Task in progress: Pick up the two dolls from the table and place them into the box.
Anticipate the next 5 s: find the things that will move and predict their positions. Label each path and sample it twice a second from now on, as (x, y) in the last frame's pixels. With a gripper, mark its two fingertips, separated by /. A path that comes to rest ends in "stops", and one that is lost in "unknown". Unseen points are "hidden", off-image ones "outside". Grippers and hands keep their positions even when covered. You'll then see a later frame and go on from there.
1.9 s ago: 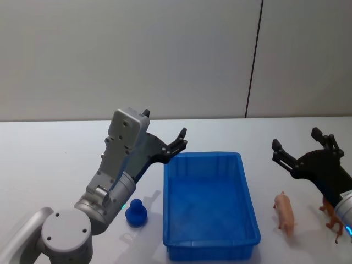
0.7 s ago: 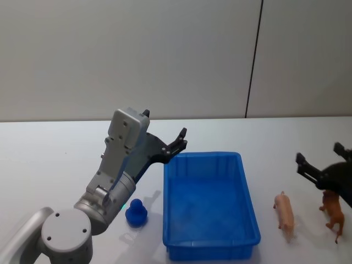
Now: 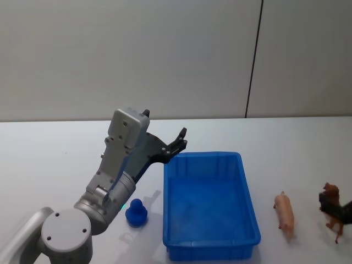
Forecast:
brown toy lion: (332, 207) (332, 207) (331, 206) (323, 182) (305, 157) (270, 140) (227, 161) (200, 195) (196, 197) stops
robot's right gripper: (321, 198)/outside (318, 221)/(349, 210) (319, 222)/(337, 216) (321, 202)/(331, 199) (305, 169)/(315, 164) (268, 153)/(277, 146) (225, 164)/(232, 157) (202, 187)/(215, 170) (205, 183)/(228, 157) (238, 175)/(264, 153) (269, 197)/(297, 178)

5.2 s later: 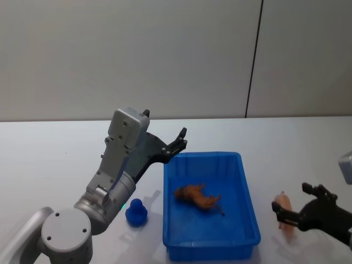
pink toy pig: (284, 213) (284, 213) (284, 213) (282, 209) (276, 191) (268, 161) (234, 160) (223, 202) (225, 226) stops
robot's left gripper: (148, 111)/(183, 129) (148, 111)/(183, 129) (148, 111)/(183, 129) (148, 111)/(183, 129) (148, 111)/(183, 129) (148, 111)/(183, 129) (148, 111)/(183, 129) (148, 111)/(183, 129) (148, 111)/(183, 129) (148, 111)/(183, 129) (135, 114)/(170, 132)
robot's right gripper: (275, 208)/(303, 189) (279, 229)/(307, 212) (276, 231)/(300, 217) (280, 223)/(292, 216) (283, 206)/(292, 202) (270, 175)/(280, 169) (239, 166)/(248, 158) (213, 182)/(229, 163) (225, 176)/(249, 153) (261, 168)/(287, 148) (276, 165)/(303, 146)

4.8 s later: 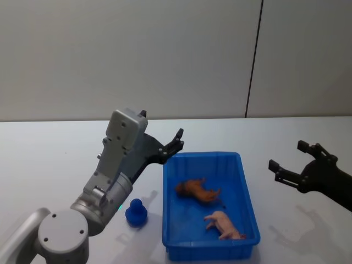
blue rubber duck: (136, 213) (136, 213) (136, 213) (136, 213) (136, 213) (136, 213) (136, 213) (137, 210) (145, 185) (171, 163) (186, 210)
robot's left gripper: (144, 112)/(179, 130) (118, 122)/(154, 139) (104, 149)/(139, 166) (109, 170)/(141, 188) (119, 184)/(147, 202) (125, 194)/(151, 214) (129, 200)/(149, 218) (134, 202)/(146, 214) (142, 179)/(153, 188) (171, 152)/(182, 163) (185, 138)/(210, 161)
robot's right gripper: (272, 166)/(299, 147) (279, 164)/(307, 146) (281, 164)/(309, 145) stops

